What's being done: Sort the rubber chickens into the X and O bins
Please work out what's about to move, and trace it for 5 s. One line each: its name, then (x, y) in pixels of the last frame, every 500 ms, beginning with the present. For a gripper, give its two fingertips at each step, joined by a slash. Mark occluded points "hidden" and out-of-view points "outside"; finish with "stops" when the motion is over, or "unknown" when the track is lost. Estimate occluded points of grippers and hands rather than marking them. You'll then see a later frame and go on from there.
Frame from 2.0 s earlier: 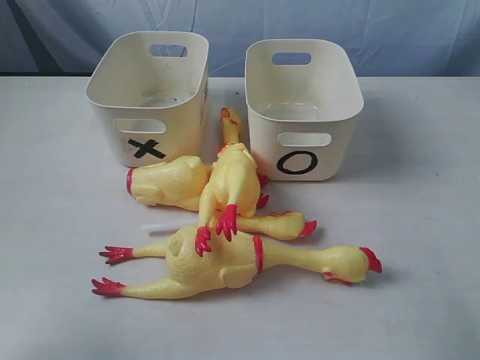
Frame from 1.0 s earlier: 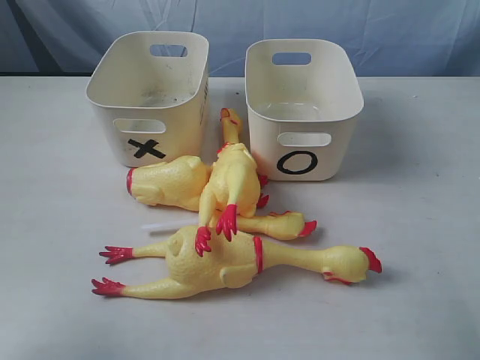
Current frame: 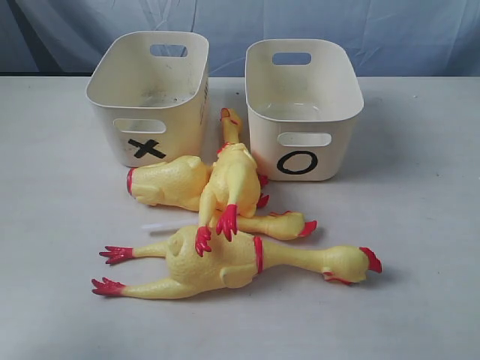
whole rubber chicken: (231, 182) (231, 182) (231, 182) (231, 182) (231, 182) (231, 182) (231, 181) (233, 174) (234, 122) (195, 15) (222, 25)
robot's right gripper: outside outside (268, 118)/(270, 118) (243, 181)/(224, 127) (263, 194)/(234, 154) (263, 188)/(239, 142) (251, 216)/(228, 175) (227, 186)/(223, 181) (214, 127)/(209, 121) outside outside

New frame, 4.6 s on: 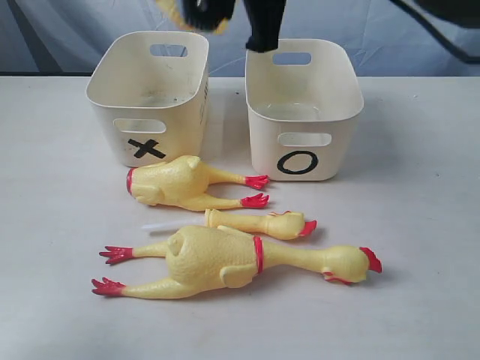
whole rubber chicken: (201, 6) (227, 30) (253, 53) (269, 67) stops
whole rubber chicken: (233, 263) (233, 263) (233, 263) (233, 263) (232, 262) (232, 269) (226, 282) (205, 128) (319, 9) (384, 11) (342, 13)
cream bin marked O: (302, 110) (302, 102) (302, 95) (302, 91) stops
robot's right gripper: outside outside (310, 36)/(356, 11) (283, 97)/(307, 80) (206, 268)/(215, 211) (208, 282)/(205, 228) (204, 321)/(197, 278) (107, 62)/(121, 2) outside outside outside

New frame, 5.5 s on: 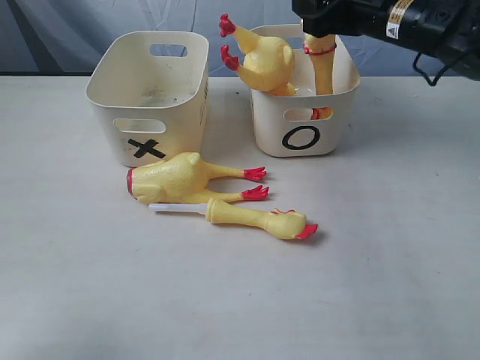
whole rubber chicken: (320, 39) (316, 35) (287, 43) stops
rubber chicken head with white tube: (246, 218) (246, 218) (246, 218) (246, 218) (239, 211) (202, 176) (165, 141) (148, 113) (130, 86) (185, 88) (185, 88)
robot's right gripper: (297, 2)/outside (308, 30)/(365, 12) (201, 117)/(225, 78) (195, 189)/(209, 161) (237, 218)/(244, 200) (265, 241)/(272, 224) (190, 165)/(198, 146) outside (111, 10)/(151, 6) (57, 6)/outside outside

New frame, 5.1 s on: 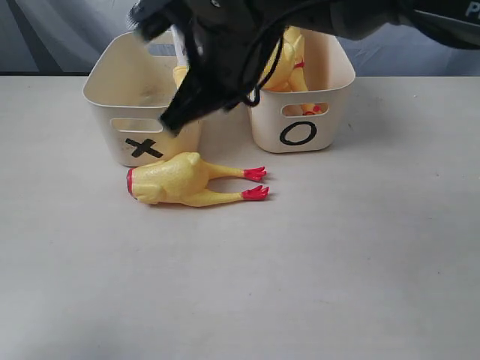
rubber chicken head with white tube: (185, 88) (184, 87) (184, 86) (183, 85) (181, 84) (181, 84) (181, 84) (171, 86) (159, 88) stops
headless rubber chicken body: (187, 181) (187, 180) (187, 178) (158, 195) (129, 211) hidden (173, 4) (171, 36) (170, 77) (169, 85) (169, 85)
robot's right gripper: (220, 108)/(220, 108) (152, 202)/(172, 145) (189, 185)/(204, 135) (209, 210)/(212, 199) (168, 234)/(170, 222) outside outside outside (152, 44)/(152, 44) (291, 133)/(291, 132) outside

